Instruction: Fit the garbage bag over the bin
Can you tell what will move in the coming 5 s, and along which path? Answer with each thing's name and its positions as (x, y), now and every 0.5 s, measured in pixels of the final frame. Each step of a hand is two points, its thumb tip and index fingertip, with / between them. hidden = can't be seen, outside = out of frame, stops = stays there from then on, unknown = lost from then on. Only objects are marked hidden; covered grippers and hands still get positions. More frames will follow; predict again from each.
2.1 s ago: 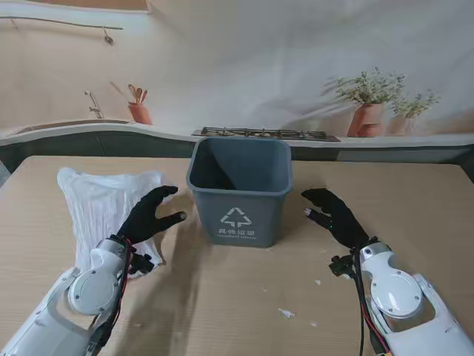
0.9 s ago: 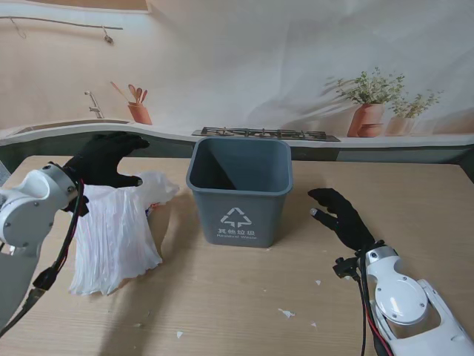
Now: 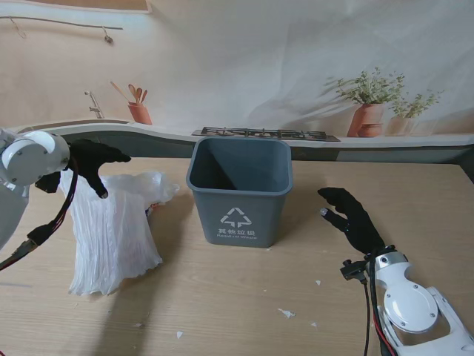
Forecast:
white plastic garbage bag: (115, 226) (115, 226) (114, 224) (114, 218) (117, 200) (121, 165) (117, 126) (135, 95) (186, 83) (225, 78) (243, 81)
left hand: (104, 195)/(130, 159) (104, 199)/(131, 166) (114, 196)/(133, 167) (119, 191)/(132, 170) (114, 178)/(128, 156) (107, 153)/(123, 129) (98, 118)/(117, 88) (115, 86)/(132, 47) (168, 77)/(182, 36) (199, 76)/(218, 38) (219, 85)/(240, 50)

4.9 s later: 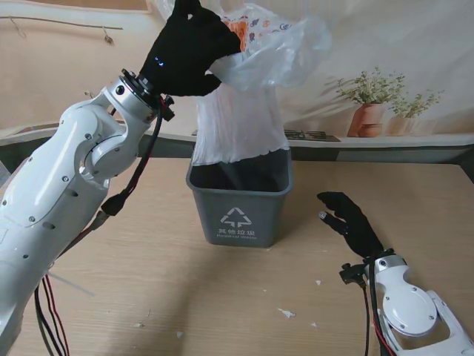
white plastic garbage bag: (246, 76) (242, 95) (255, 108) (251, 124) (248, 137) (245, 146) (244, 153) (245, 156) stops
left hand: (219, 81)/(240, 47) (225, 97)/(245, 64) (239, 111)/(262, 84) (229, 135)/(255, 114) (222, 154)/(250, 136) (224, 174)/(250, 155) (226, 185)/(251, 166) (228, 187)/(249, 167) (232, 192)/(249, 170) (236, 199)/(244, 170) (230, 193)/(244, 153)
right hand: (321, 214)/(317, 195) (321, 215)/(317, 196) (324, 214)/(320, 195) (324, 214)/(319, 195) (322, 215)/(319, 196) (321, 215)/(317, 196) (321, 215)/(317, 197) (322, 215)/(318, 196) (323, 214)/(319, 196) (324, 214)/(321, 195) (336, 206)/(334, 183)

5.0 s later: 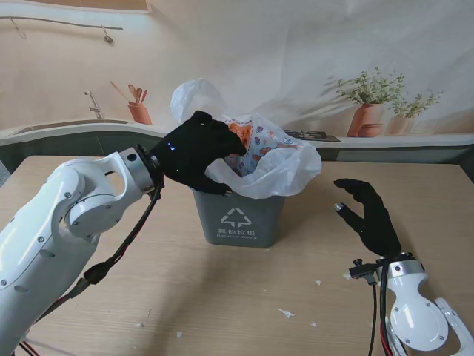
left hand: (230, 193)/(244, 152) (217, 201)/(238, 153) (213, 198)/(236, 153) (216, 183)/(231, 160) (217, 179)/(236, 170) (217, 182)/(235, 171) (231, 179)/(233, 165) (230, 162)/(234, 152) (224, 174)/(230, 163) (223, 179)/(231, 169) (228, 178)/(233, 168)
right hand: (336, 206)/(334, 182) (313, 191)/(303, 155) (276, 191)/(261, 151) (272, 204)/(256, 163) (276, 204)/(266, 171) (285, 189)/(276, 178) (290, 193)/(281, 187) (290, 195)/(281, 189) (290, 200)/(279, 194) (290, 206)/(280, 199) (297, 211)/(286, 202)

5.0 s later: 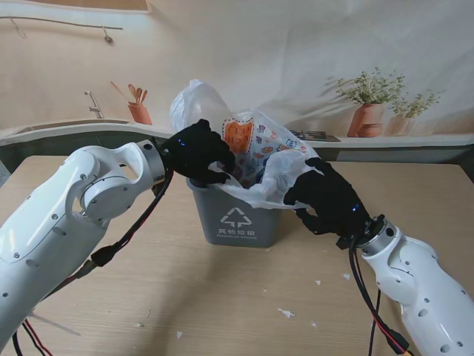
white plastic garbage bag: (244, 161) (243, 165) (243, 169) (244, 171) (246, 172) (246, 172) (244, 172) (244, 172) (243, 172) stops
left hand: (228, 178)/(233, 168) (223, 191)/(227, 180) (219, 201)/(225, 187) (217, 205)/(226, 189) (216, 207)/(227, 190) (217, 207)/(228, 191) (218, 207)/(229, 191) (217, 206)/(229, 191) (218, 206)/(228, 191) (218, 205)/(224, 189) (212, 183)/(223, 162)
right hand: (297, 211)/(286, 202) (296, 220)/(285, 210) (296, 227)/(285, 218) (297, 237)/(285, 216) (301, 241)/(291, 203) (298, 221)/(289, 180) (264, 204)/(255, 172) (263, 214)/(255, 185) (263, 214)/(256, 190) (264, 208)/(255, 191) (263, 205)/(253, 189)

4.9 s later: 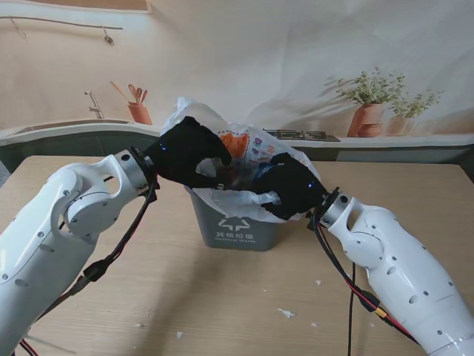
white plastic garbage bag: (240, 171) (236, 173) (235, 173) (233, 178) (233, 183) stops
left hand: (223, 186)/(229, 162) (161, 169)/(197, 159) (169, 176)/(184, 167) (165, 193)/(177, 186) (164, 208)/(174, 202) (160, 218)/(172, 196) (159, 218)/(165, 186) (159, 212)/(158, 188) (160, 202)/(159, 198) (157, 178)/(155, 167) (175, 148)/(173, 129)

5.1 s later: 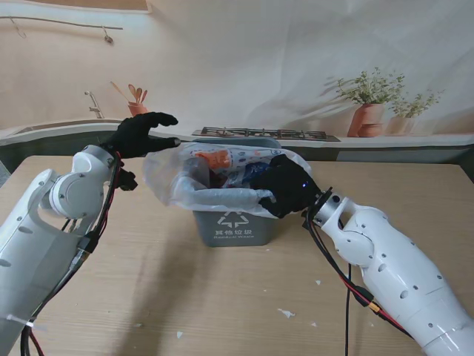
left hand: (179, 142)/(177, 122) (184, 154)/(189, 131) (184, 156)/(191, 136) (192, 152)/(197, 131) (190, 141)/(191, 129) (190, 139)/(189, 133) (190, 145)/(191, 139) (183, 151)/(184, 144) (180, 144)/(178, 139) (181, 135)/(170, 125) (186, 125)/(178, 112)
right hand: (260, 202)/(251, 186) (262, 202)/(253, 187) (262, 202)/(253, 187) (260, 202)/(250, 186) (259, 203)/(249, 187) (256, 203)/(247, 187) (256, 205)/(246, 188) (255, 205)/(244, 188) (252, 204)/(242, 187) stops

